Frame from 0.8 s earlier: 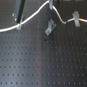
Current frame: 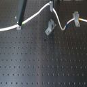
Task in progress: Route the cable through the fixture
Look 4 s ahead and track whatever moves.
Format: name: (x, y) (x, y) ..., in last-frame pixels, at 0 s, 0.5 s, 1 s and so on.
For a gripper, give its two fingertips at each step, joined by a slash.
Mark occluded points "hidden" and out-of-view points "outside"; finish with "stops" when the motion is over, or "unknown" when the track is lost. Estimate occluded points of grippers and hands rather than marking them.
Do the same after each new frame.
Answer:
white cable with coloured bands: (46, 6) (48, 8) (50, 9) (50, 10) (49, 10) (49, 10) (47, 10) (46, 11) (48, 12)
robot gripper: (52, 12)/(53, 11) (51, 15)/(53, 14) (51, 17)/(53, 16) (51, 18)/(53, 16) (50, 18)/(52, 17) (50, 18)/(51, 17) (49, 19)/(50, 17) (48, 19)/(50, 18) (49, 20)/(51, 19)

